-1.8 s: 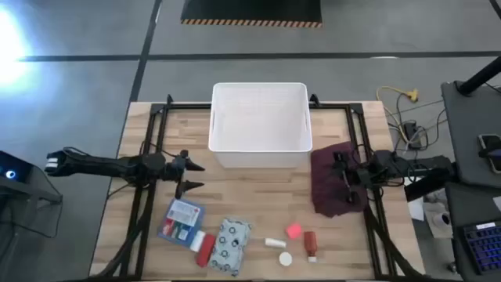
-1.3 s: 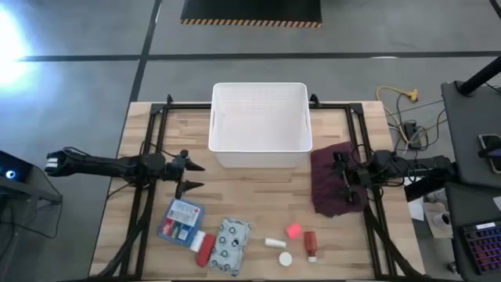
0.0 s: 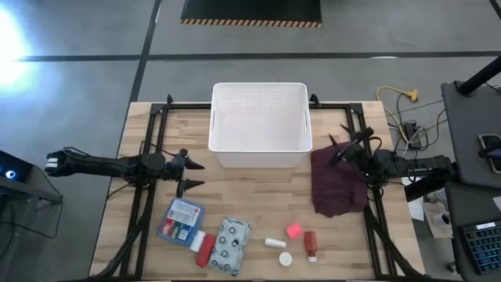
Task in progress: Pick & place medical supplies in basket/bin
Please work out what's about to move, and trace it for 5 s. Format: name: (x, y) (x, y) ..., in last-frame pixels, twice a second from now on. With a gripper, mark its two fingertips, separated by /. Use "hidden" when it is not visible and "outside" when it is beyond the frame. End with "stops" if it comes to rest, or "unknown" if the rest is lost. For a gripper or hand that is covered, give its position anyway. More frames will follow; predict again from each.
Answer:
robot's left gripper: (204, 168)/(204, 180) (203, 164)/(205, 176) (203, 164)/(205, 176) (206, 161)/(206, 167) (201, 147)/(203, 149) (201, 145)/(201, 146) (201, 145)/(202, 147) (201, 145)/(202, 147) (202, 146)/(202, 148) (203, 151)/(200, 153) (207, 161)/(201, 173)
robot's right gripper: (330, 133)/(340, 124) (335, 129)/(347, 121) (335, 129)/(347, 121) (335, 129)/(347, 121) (335, 129)/(347, 121) (337, 129)/(346, 121) (327, 134)/(338, 124) (328, 134)/(338, 124) (326, 154)/(332, 140) (347, 156)/(339, 144) (330, 192)/(318, 185)

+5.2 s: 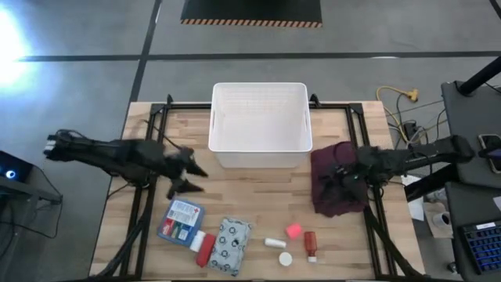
pink tape roll: (294, 230) (294, 230) (294, 230) (294, 230) hidden hidden hidden (277, 190) (273, 127) (266, 132) (259, 142)
robot's left gripper: (211, 180)/(208, 193) (208, 215)/(205, 229) (207, 214)/(203, 228) (201, 215)/(199, 229) (199, 217)/(196, 231) (196, 218)/(193, 231) (195, 217)/(191, 230) (198, 210)/(195, 224) (195, 189)/(191, 202) (198, 193)/(197, 203) (200, 195)/(200, 205)
robot's right gripper: (324, 208)/(316, 203) (301, 205)/(299, 203) (286, 215)/(286, 210) (315, 238)/(312, 224) (300, 240)/(294, 220) (295, 240)/(290, 222) (295, 237)/(292, 223) (281, 208)/(283, 201) (272, 119)/(278, 114) (268, 120)/(277, 110) (291, 140)/(303, 125)

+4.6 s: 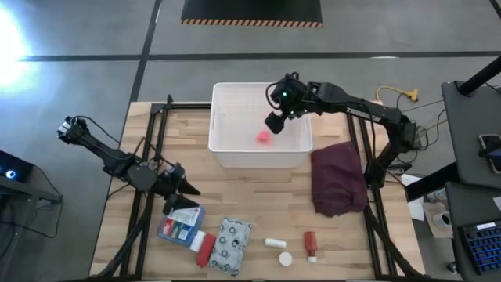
pink tape roll: (264, 137) (258, 143) (253, 149) stops
small red bottle with white cap: (311, 246) (311, 246) (311, 246) (311, 246) (311, 246) (308, 240) (292, 180) (278, 118) (259, 140) (247, 131) (247, 131)
robot's left gripper: (200, 194)/(199, 204) (200, 195)/(200, 205) (201, 194)/(201, 207) (201, 194)/(201, 206) (199, 193)/(200, 206) (197, 193)/(199, 205) (195, 192)/(196, 204) (192, 196)/(194, 207) (180, 202)/(184, 212) (163, 203)/(173, 211) (162, 211)/(174, 218)
robot's right gripper: (269, 119)/(279, 108) (303, 154)/(317, 142) (318, 211)/(335, 202) (312, 236)/(329, 232) (306, 244)/(322, 240) (306, 239)/(314, 237) (280, 166)/(286, 164) (267, 115)/(278, 111) (275, 127)/(289, 110) (293, 166)/(305, 147) (273, 197)/(286, 186)

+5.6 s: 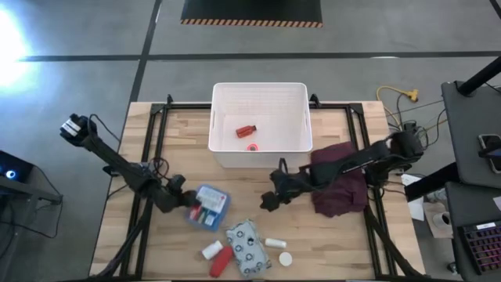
blue first aid kit: (208, 208) (218, 203) (225, 200) (223, 197) (222, 189) (226, 188) (233, 187) (235, 186) (251, 146) (275, 128) (276, 136)
robot's left gripper: (192, 203)/(199, 203) (206, 189)/(213, 188) (209, 201)/(217, 203) (208, 203)/(216, 206) (209, 199)/(216, 203) (217, 193)/(224, 197) (218, 189)/(225, 194) (218, 189)/(225, 195) (203, 192)/(210, 197) (199, 205)/(205, 211) (200, 227)/(204, 237)
robot's right gripper: (261, 206)/(273, 200) (235, 210)/(248, 203) (229, 207)/(242, 201) (224, 199)/(236, 191) (222, 199)/(234, 192) (222, 192)/(235, 186) (230, 189)/(244, 183) (237, 193)/(242, 190) (251, 152)/(257, 147) (263, 120)/(274, 114) (282, 146)/(295, 131)

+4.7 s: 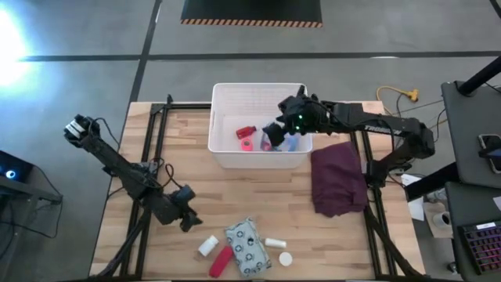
white pill bottle: (208, 246) (210, 248) (212, 247) (214, 229) (216, 156) (223, 132) (231, 125) stops
orange pill bottle with white cap: (286, 259) (286, 259) (286, 259) (286, 259) (286, 259) (286, 259) (286, 259) (286, 259) (286, 259) (285, 257) (283, 218)
robot's left gripper: (197, 216)/(202, 223) (202, 231)/(210, 242) (208, 245)/(218, 257) (206, 233)/(212, 239) (214, 161)/(221, 166) (221, 112)/(231, 119) (215, 173)/(219, 185) (206, 194)/(211, 205) (203, 201)/(207, 213) (201, 201)/(204, 212) (198, 199)/(202, 211)
robot's right gripper: (264, 129)/(277, 119) (295, 152)/(306, 136) (314, 157)/(326, 142) (316, 157)/(329, 144) (312, 151)/(325, 139) (310, 154)/(323, 142) (315, 210)/(314, 189) (309, 265)/(301, 242) (286, 273)/(283, 250) (280, 265)/(280, 246) (276, 229)/(278, 219)

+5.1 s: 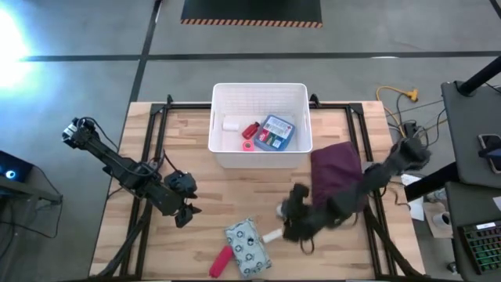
orange pill bottle with white cap: (283, 210) (271, 163) (261, 125) (249, 122) (243, 124) stops
white gauze roll: (272, 236) (272, 236) (272, 236) (272, 236) (272, 236) (272, 236) (272, 236) (273, 228) (273, 215) hidden hidden
robot's left gripper: (198, 199)/(201, 210) (199, 195)/(202, 207) (198, 197)/(202, 207) (198, 197)/(202, 207) (199, 195)/(203, 206) (199, 194)/(204, 205) (199, 194)/(203, 205) (198, 195)/(202, 206) (198, 194)/(202, 206) (197, 196)/(202, 207) (198, 219)/(205, 229)
robot's right gripper: (276, 215)/(279, 204) (274, 124)/(280, 115) (273, 121)/(281, 102) (279, 122)/(286, 104) (298, 170)/(300, 151) (289, 231)/(286, 213) (276, 244)/(270, 228) (272, 241)/(269, 232) (270, 182)/(270, 178) (268, 134)/(272, 123) (291, 139)/(297, 119)

